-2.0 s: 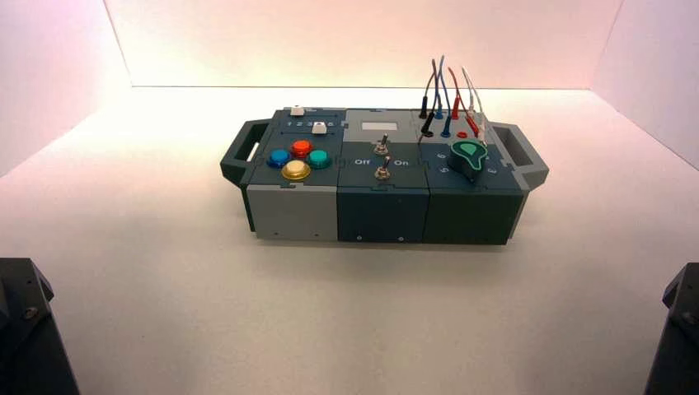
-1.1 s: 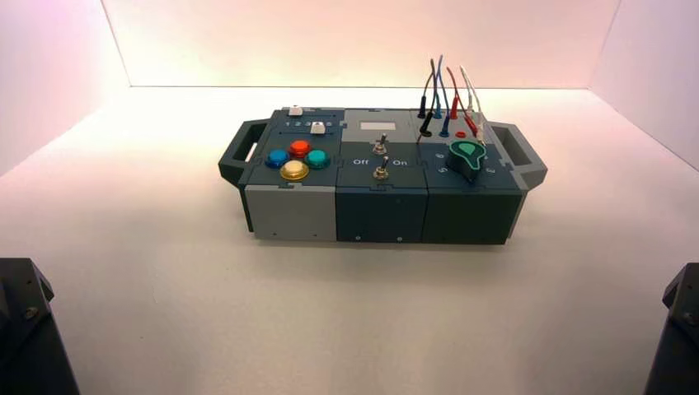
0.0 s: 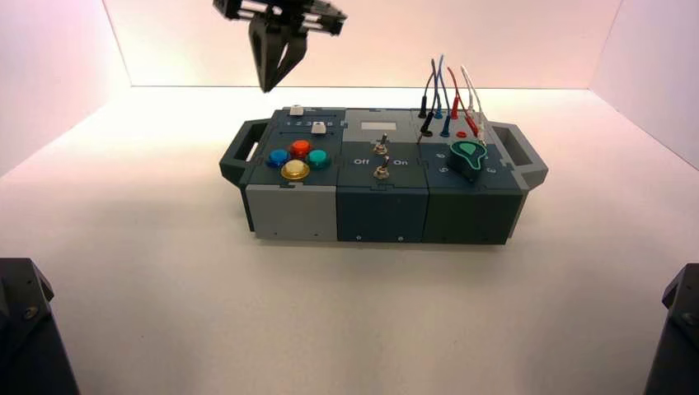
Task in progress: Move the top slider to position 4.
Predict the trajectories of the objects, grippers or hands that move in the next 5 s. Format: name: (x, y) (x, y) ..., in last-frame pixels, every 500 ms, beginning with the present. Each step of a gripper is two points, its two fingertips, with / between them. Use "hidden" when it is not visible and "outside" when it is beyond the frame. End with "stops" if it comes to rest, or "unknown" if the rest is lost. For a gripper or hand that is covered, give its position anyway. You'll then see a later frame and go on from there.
robot's right gripper: (269, 82)/(270, 82) (270, 93)/(270, 93) (282, 95)/(282, 95) (291, 98)/(292, 98) (296, 100)/(296, 100) (290, 96)/(291, 96) (282, 101)/(282, 101) (288, 109)/(288, 109) (292, 106)/(293, 106) (293, 107)/(294, 107) (313, 101)/(313, 101)

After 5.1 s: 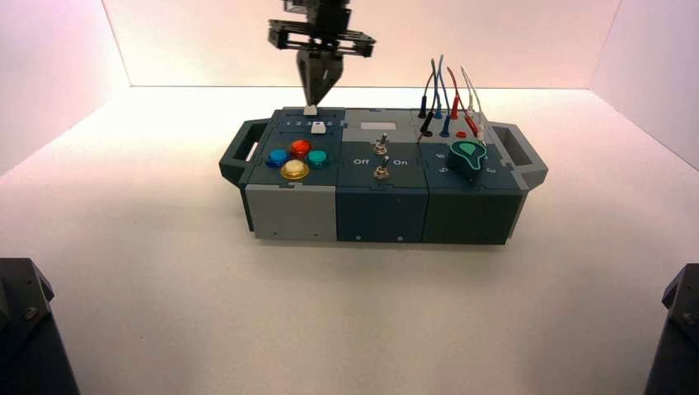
robot's right gripper: (315, 101)/(315, 101) (314, 99)/(315, 99) (295, 88)/(295, 88) (300, 101)/(300, 101) (307, 100)/(307, 100) (308, 102)/(308, 102) (308, 102)/(308, 102) (312, 103)/(312, 103) (314, 103)/(315, 103) stops

